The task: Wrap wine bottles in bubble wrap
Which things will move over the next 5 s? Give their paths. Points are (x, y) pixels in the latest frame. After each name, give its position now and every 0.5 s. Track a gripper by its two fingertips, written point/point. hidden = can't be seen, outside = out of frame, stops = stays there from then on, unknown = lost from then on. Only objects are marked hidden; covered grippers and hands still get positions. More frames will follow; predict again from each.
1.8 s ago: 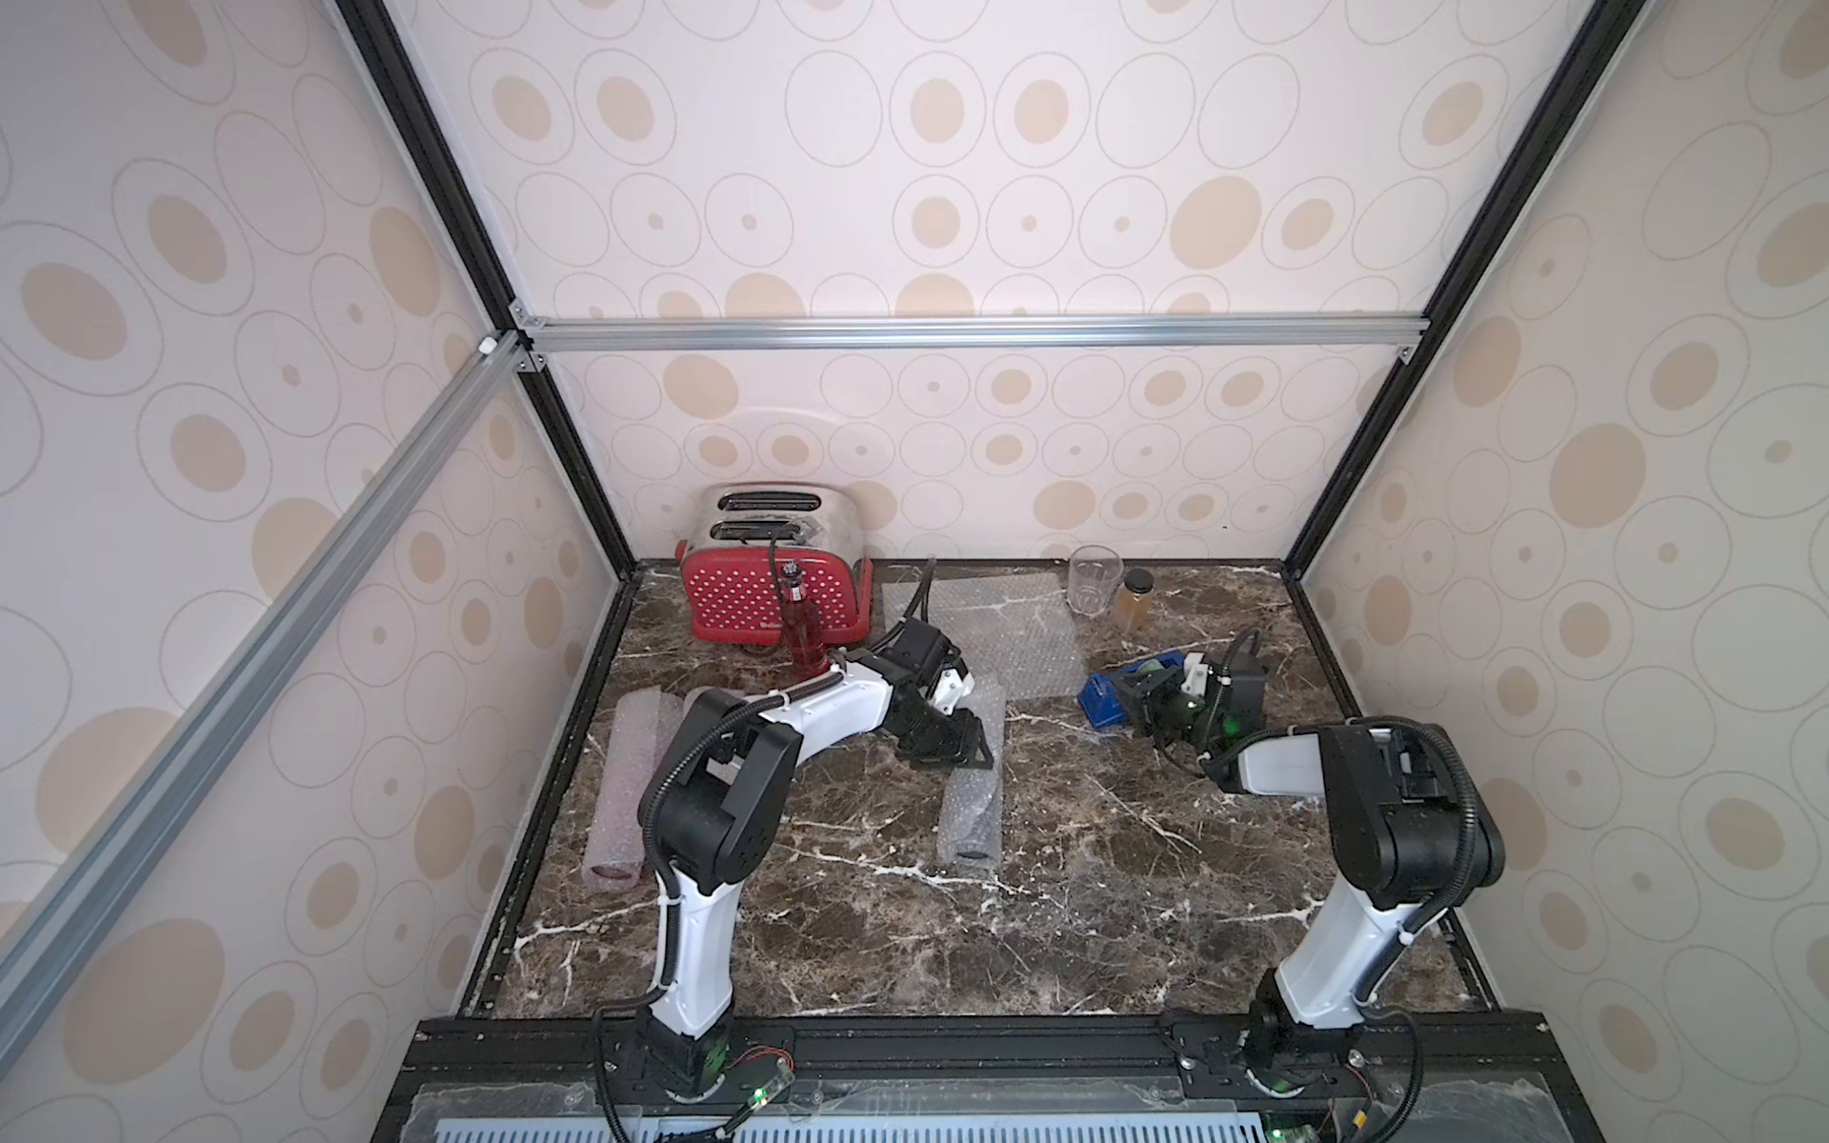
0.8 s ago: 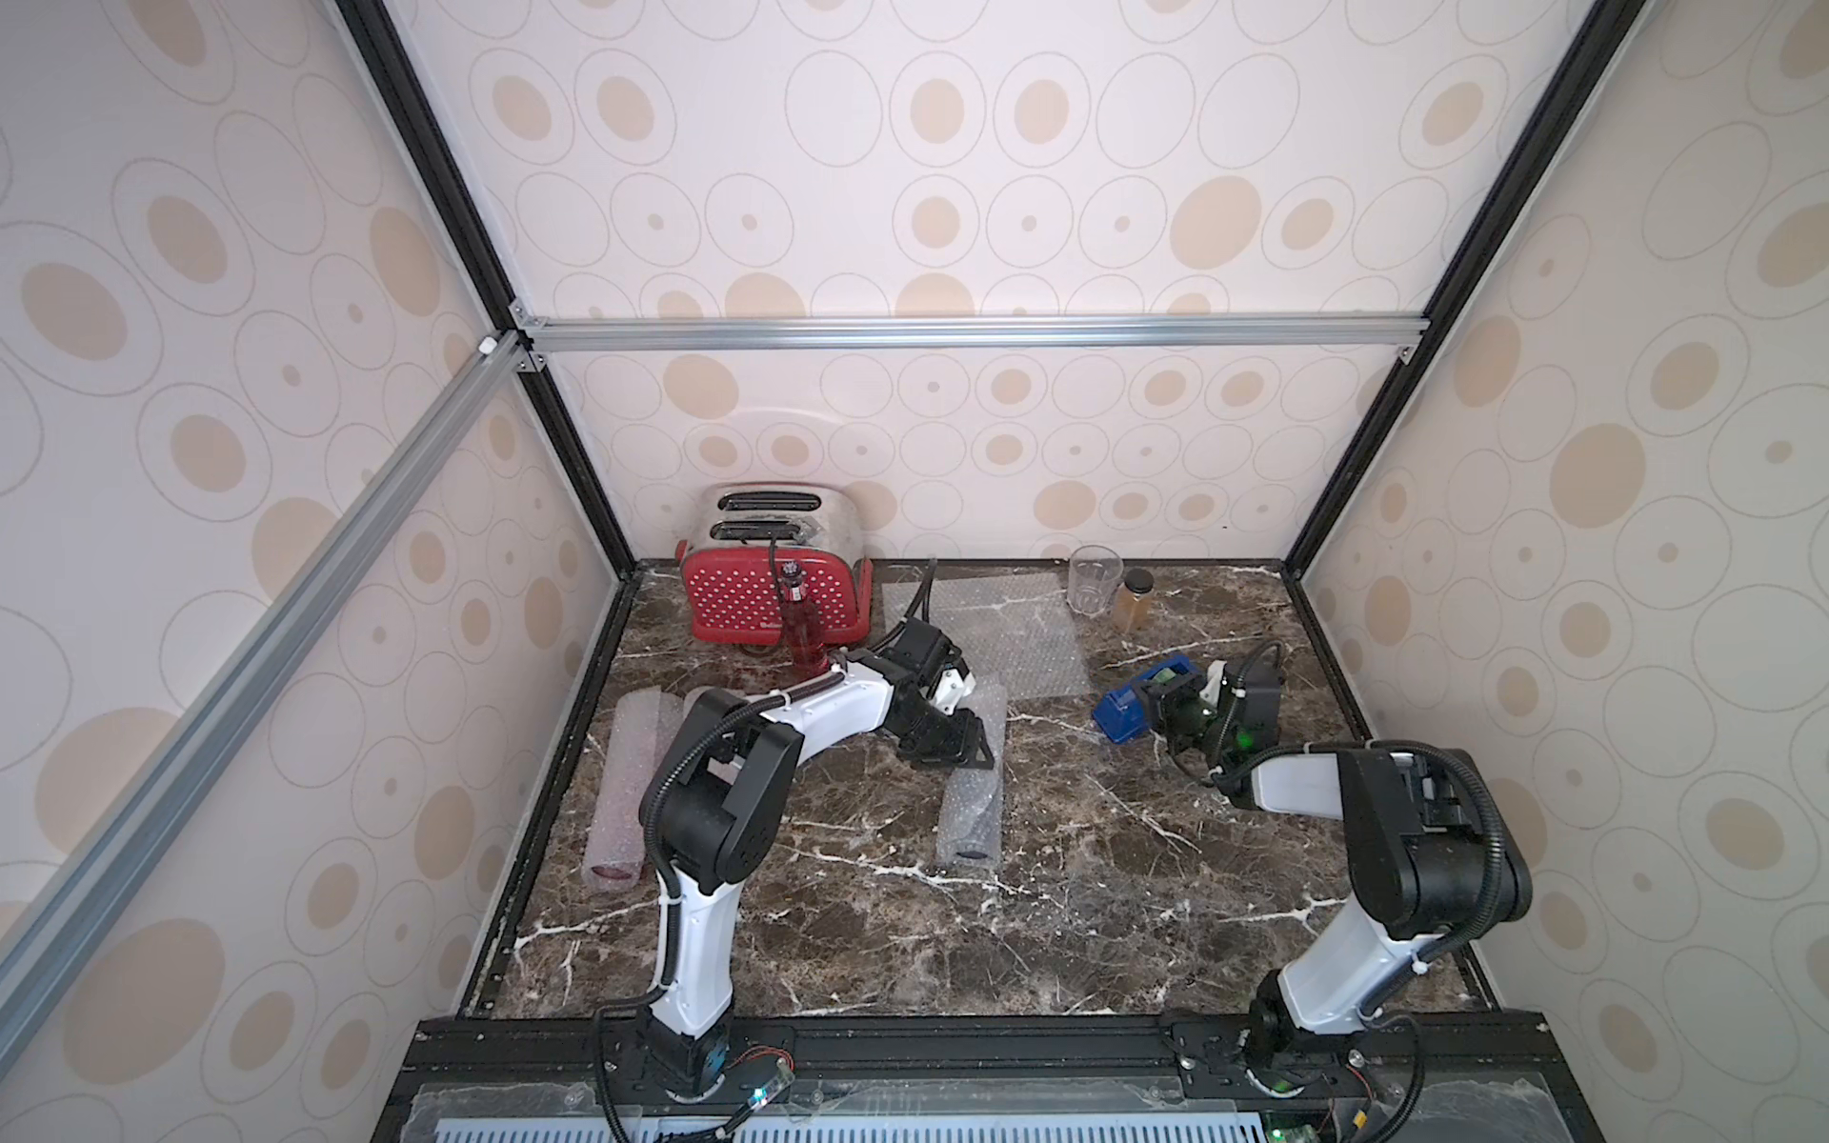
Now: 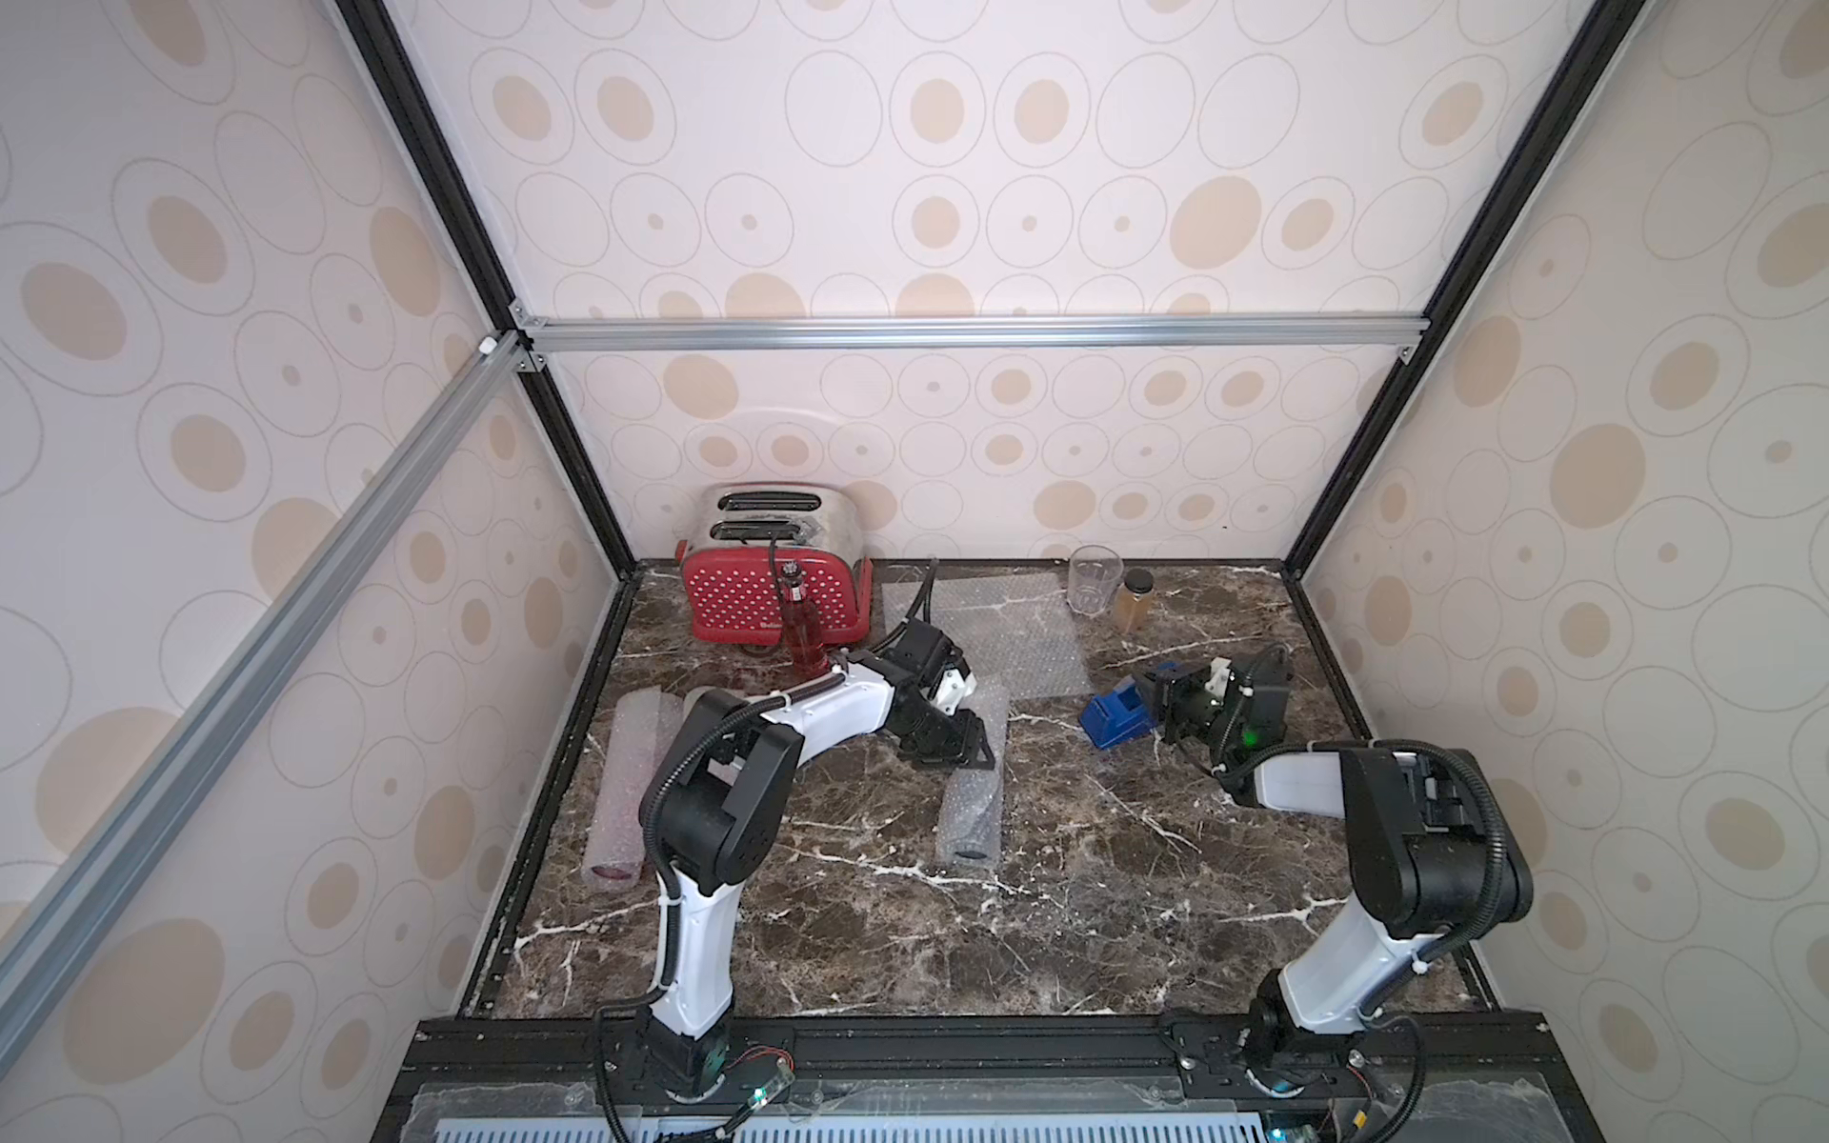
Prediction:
blue tape dispenser: (1129, 709) (1125, 707) (1120, 706) (1119, 706) (1117, 706) (1102, 704) (1083, 707) stops
robot's right gripper: (1133, 671)/(1133, 671) (1135, 656)/(1135, 656) (1137, 639)/(1137, 639) (1138, 633)/(1138, 633) (1089, 685)/(1089, 685) (1064, 738)/(1064, 738) (1073, 755)/(1073, 755) (1064, 778)/(1064, 779) (1035, 759)/(1035, 760) (1006, 766)/(1006, 766) (1004, 737)/(1004, 737)

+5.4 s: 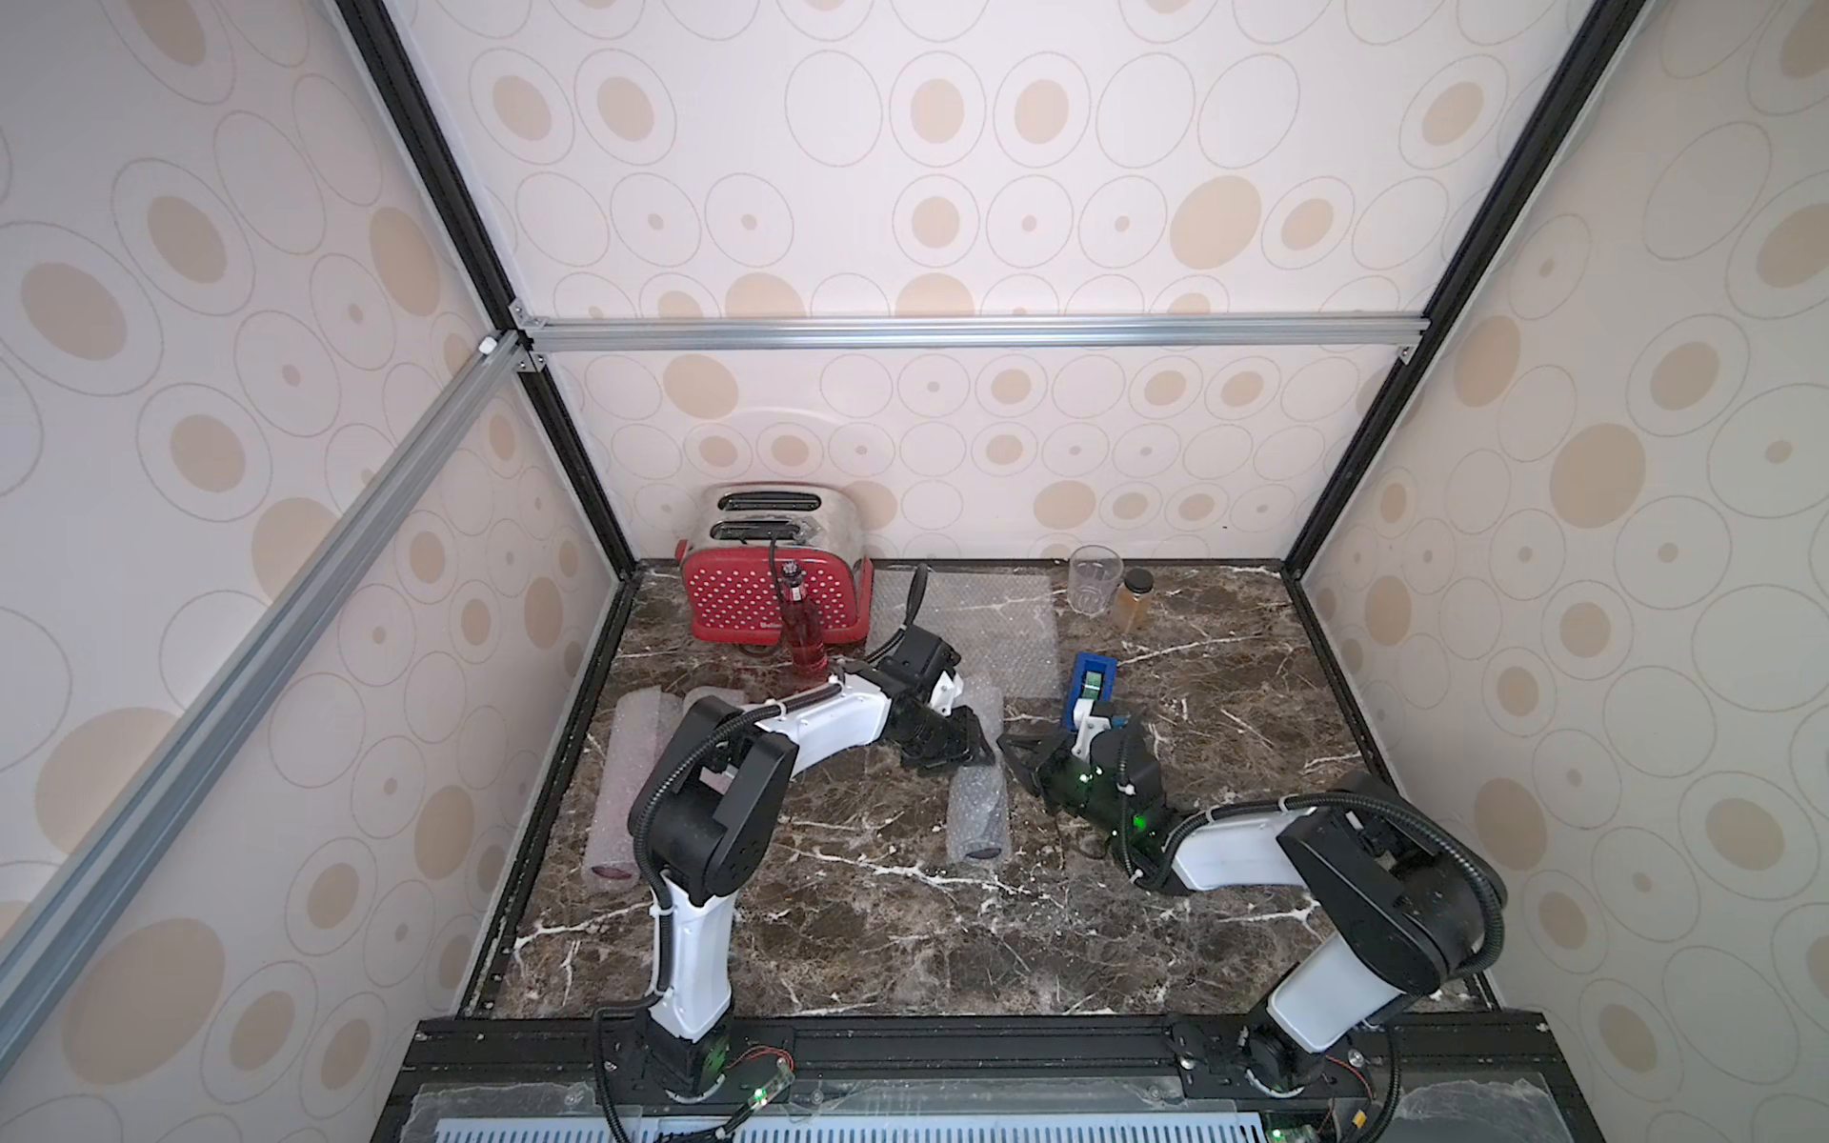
robot's right gripper: (1000, 742)/(1000, 742) (1004, 770)/(1004, 771) (995, 768)/(1000, 776) (1009, 773)/(1019, 786) (1015, 745)/(1025, 752) (999, 776)/(1010, 782) (991, 782)/(1003, 788) (996, 762)/(1012, 768) (987, 781)/(999, 786) (984, 776)/(999, 787) (998, 782)/(1016, 794)

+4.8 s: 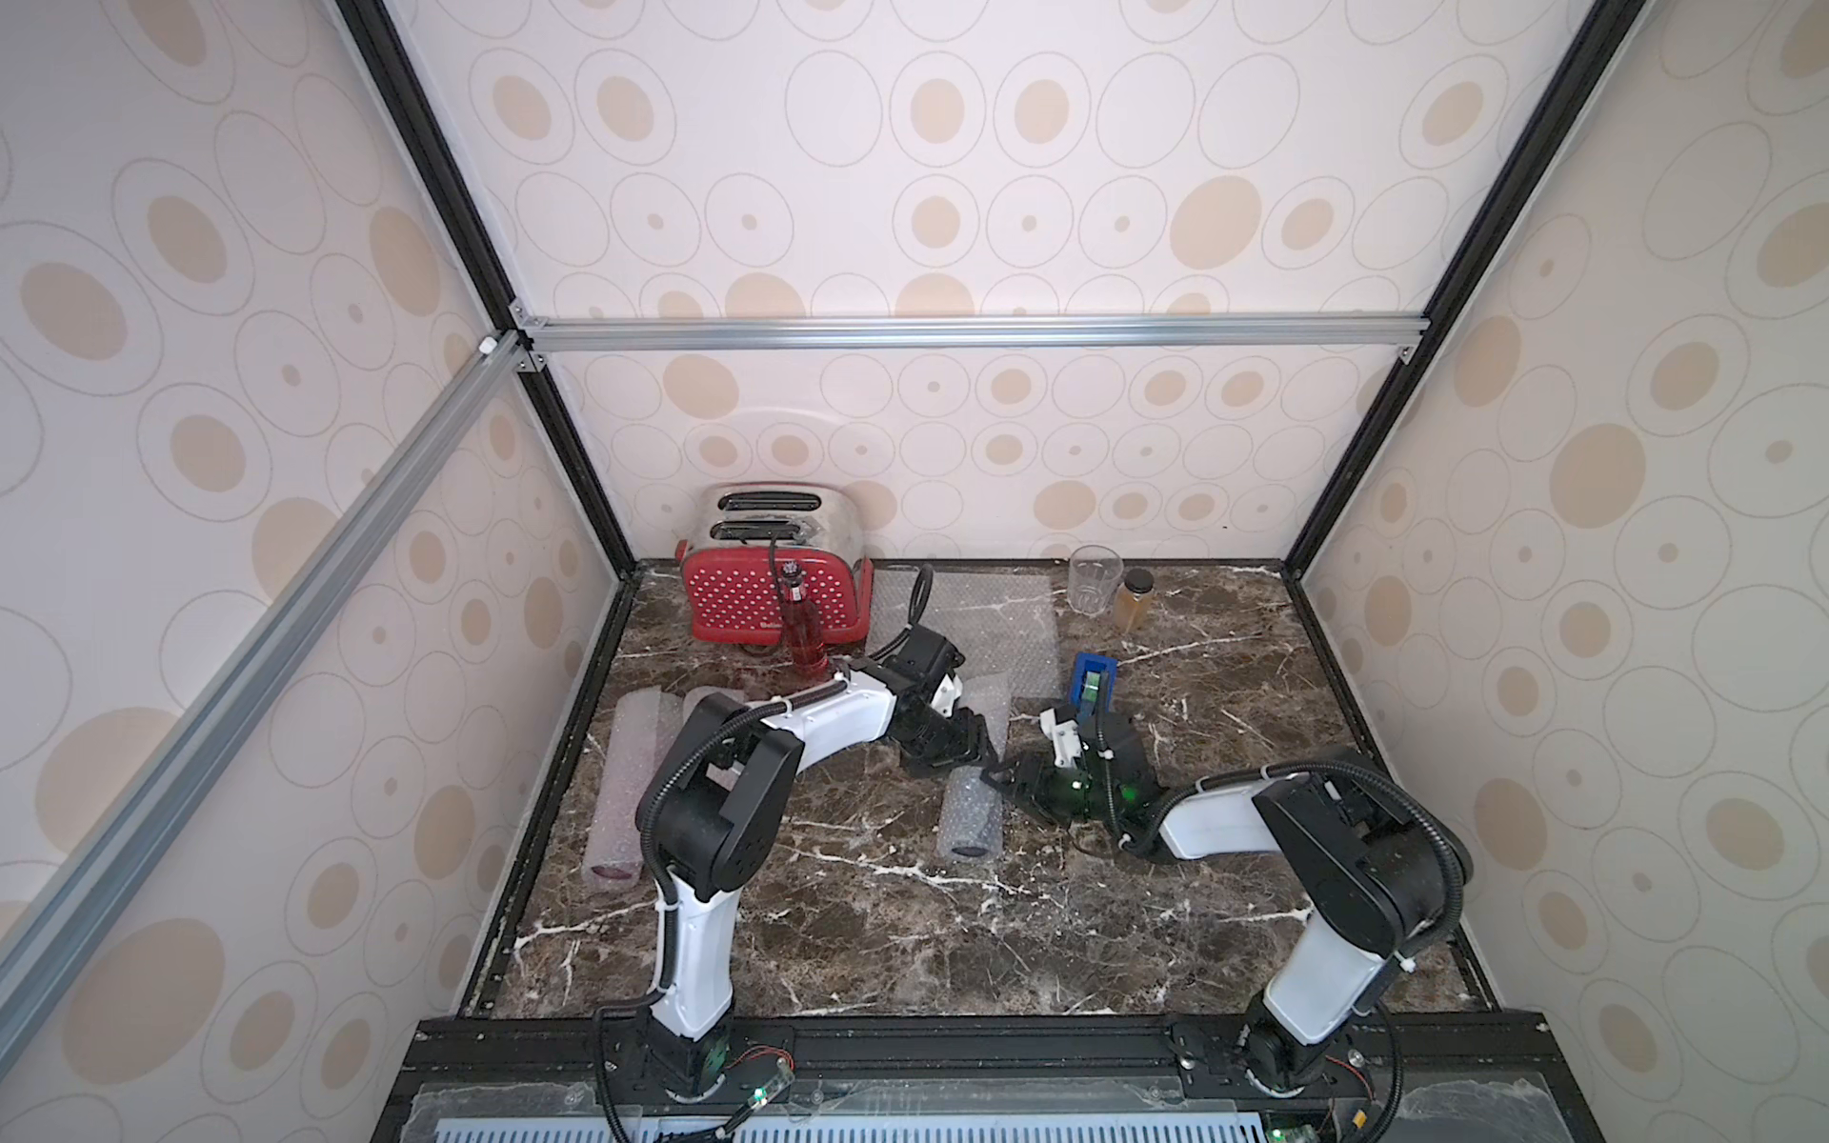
bubble-wrapped clear bottle: (974, 772) (972, 772) (982, 772) (951, 781) (817, 788) (787, 788) (775, 786) stops
robot's left gripper: (956, 773)/(994, 762) (938, 776)/(995, 766) (950, 792)/(1002, 789) (932, 802)/(966, 805) (791, 816)/(827, 811) (747, 800)/(800, 794) (733, 743)/(801, 746) (737, 734)/(803, 737) stops
robot's right gripper: (985, 779)/(999, 791) (1038, 776)/(1062, 787) (1058, 796)/(1086, 806) (1059, 780)/(1090, 790) (1015, 717)/(1054, 726) (945, 671)/(994, 678) (925, 664)/(979, 670) (934, 705)/(986, 713) (936, 761)/(994, 767) (999, 725)/(1058, 736) (1015, 684)/(1068, 696)

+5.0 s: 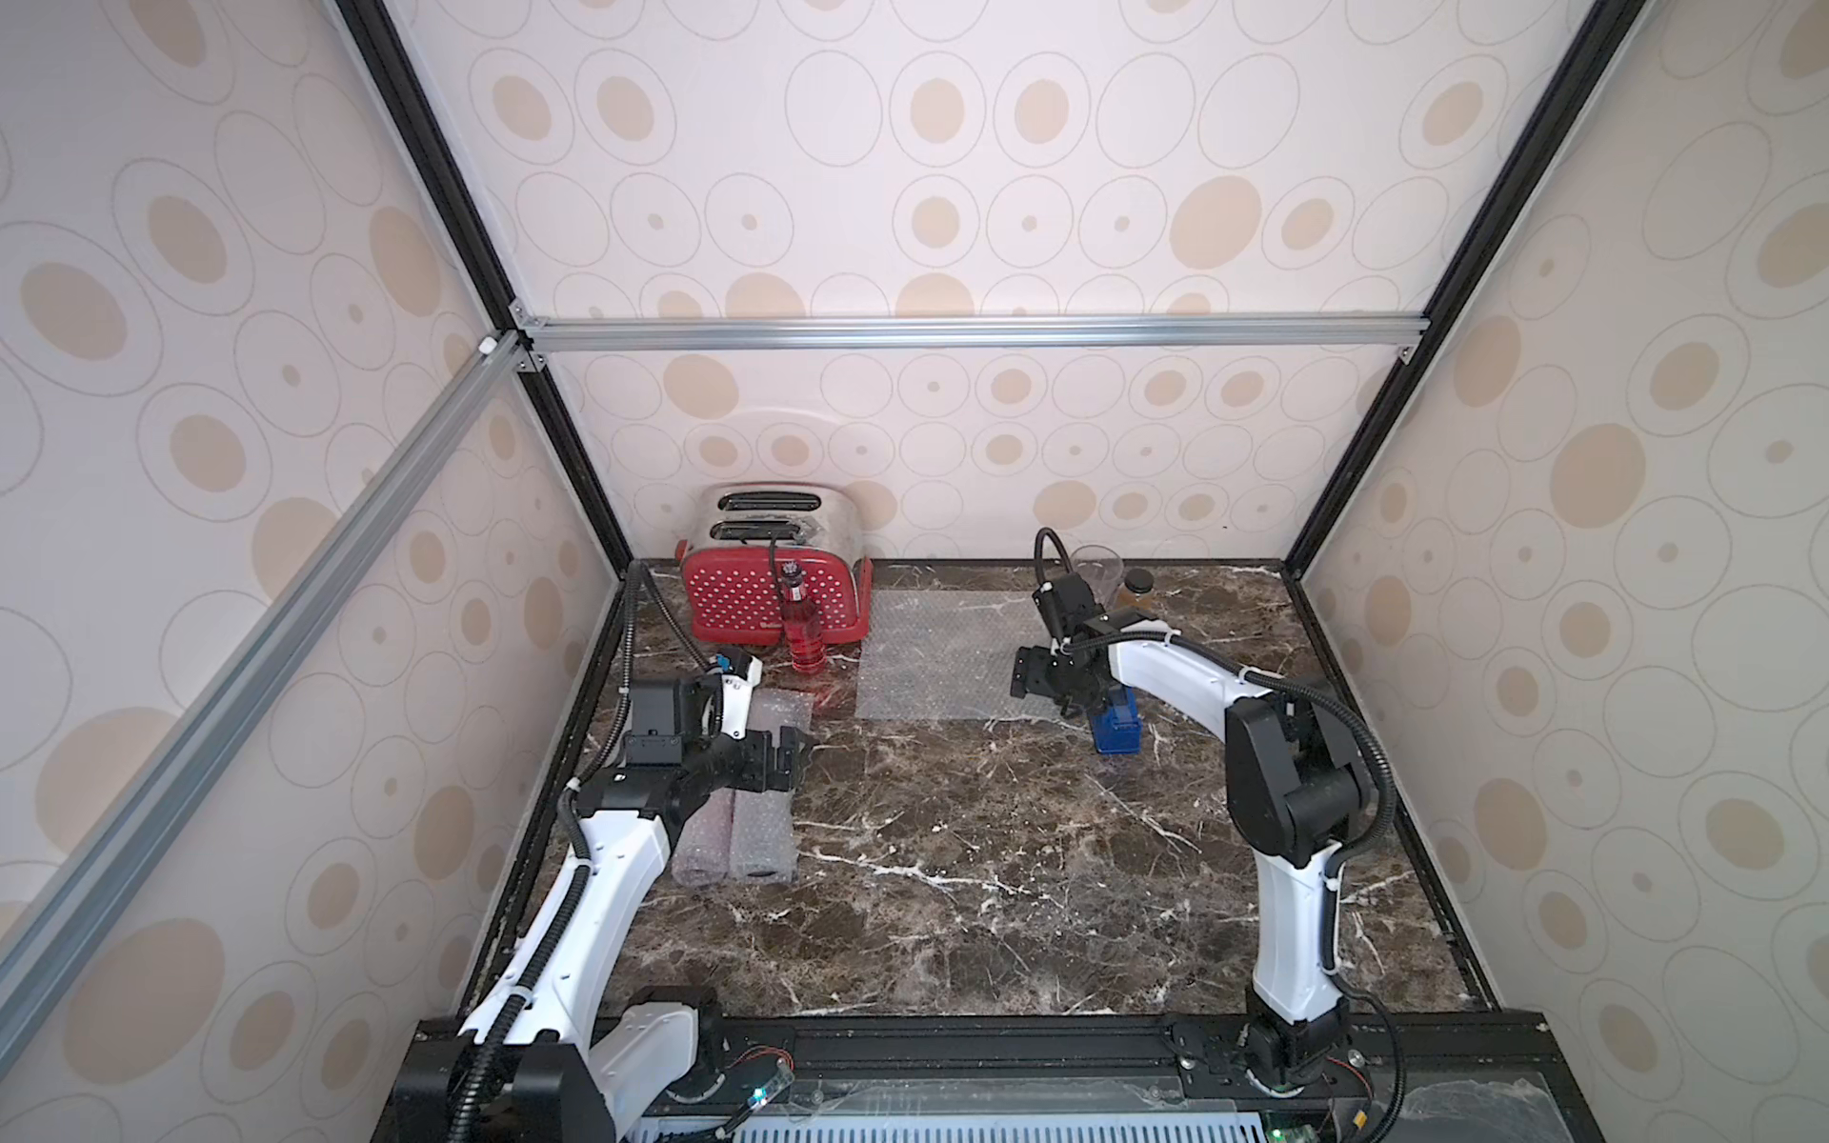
blue tape dispenser: (1115, 700) (1120, 697) (1173, 701) (1196, 703) stops
bubble wrap sheet: (957, 654) (957, 654) (961, 654) (965, 656) (981, 684) (1007, 728) (1013, 741) stops
red wine bottle: (800, 620) (800, 620) (800, 620) (800, 620) (800, 620) (800, 620) (814, 625) (831, 631) (849, 637) (907, 669) (958, 707)
robot's left gripper: (746, 736)/(810, 740) (746, 736)/(810, 741) (747, 736)/(810, 741) (737, 713)/(803, 718) (748, 620)/(807, 624) (768, 593)/(813, 598) (788, 576)/(812, 580) (798, 588)/(813, 592) (838, 575)/(851, 577) (918, 617)/(928, 616) (906, 621)/(942, 615)
robot's right gripper: (1017, 688)/(1070, 700) (1039, 684)/(1092, 690) (1114, 677)/(1166, 686) (975, 662)/(1024, 667) (996, 723)/(1047, 724) (1014, 770)/(1067, 770) (1035, 756)/(1092, 758) (1029, 752)/(1086, 751) (947, 721)/(998, 703) (911, 724)/(956, 700) (943, 744)/(973, 731)

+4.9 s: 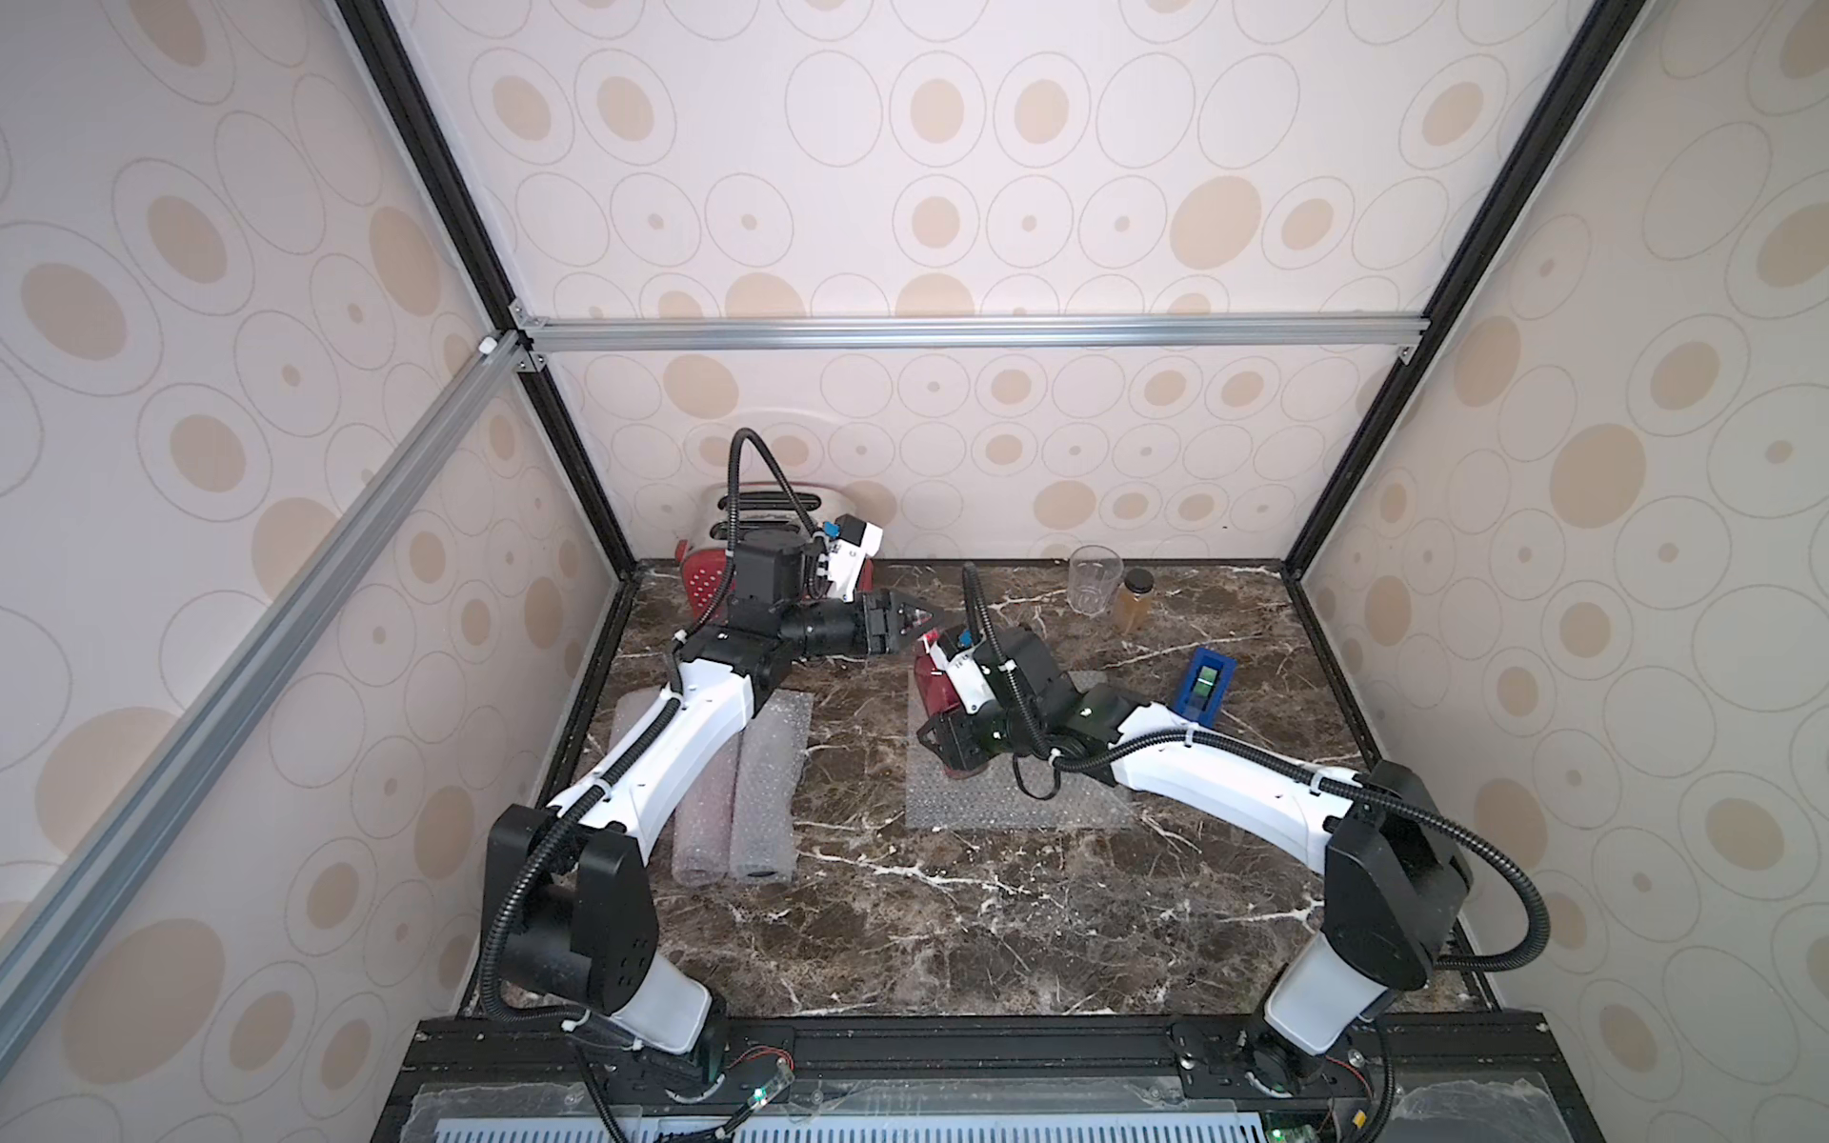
red wine bottle: (943, 700) (1019, 733) (1023, 738) (1020, 740) (1015, 743) stops
robot's left gripper: (915, 620)/(939, 615) (872, 684)/(917, 676) (903, 726)/(946, 721) (913, 741)/(946, 732) (926, 757)/(943, 752) (929, 763)/(939, 760) (929, 763)/(938, 760) (934, 749)/(961, 740) (976, 730)/(1008, 721) (985, 757)/(1013, 750) (988, 760)/(1011, 754)
robot's right gripper: (924, 733)/(952, 719) (1016, 765)/(1049, 766) (999, 767)/(1032, 769) (997, 775)/(1032, 777) (989, 772)/(1029, 776) (993, 769)/(1026, 773) (997, 769)/(1030, 776) (992, 764)/(1037, 772) (1063, 729)/(1111, 746) (1099, 780)/(1141, 800) (1061, 767)/(1090, 784)

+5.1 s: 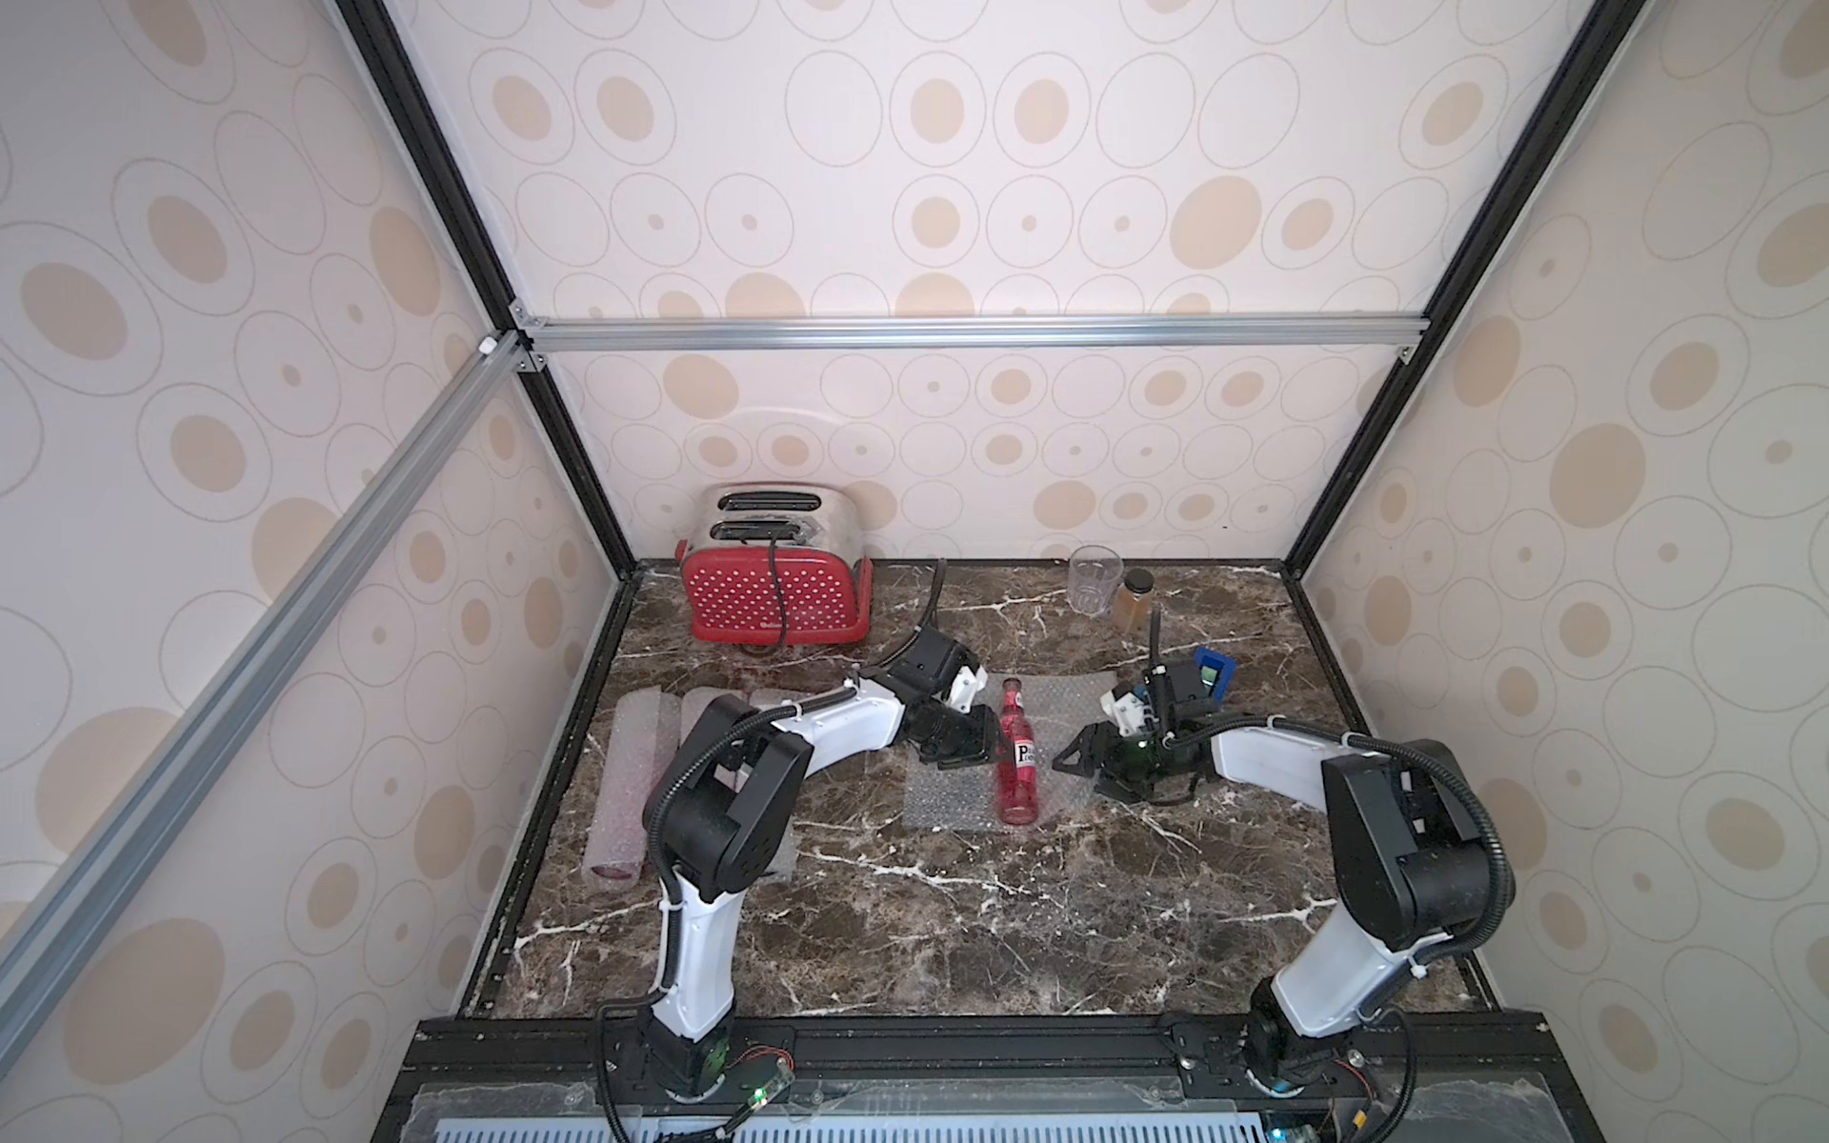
bubble wrap sheet: (1009, 752) (1001, 752) (1004, 752) (1004, 752) (994, 747) (983, 743) stops
robot's right gripper: (1056, 764)/(1081, 781) (1052, 741)/(1064, 752) (1053, 763)/(1069, 776) (1076, 785)/(1076, 785) (1015, 763)/(1015, 763) (992, 770)/(992, 770) (995, 760)/(1017, 766) (1013, 776)/(1053, 787) (1002, 777)/(1045, 787) (1007, 772)/(1050, 783) (1000, 788)/(1042, 798)

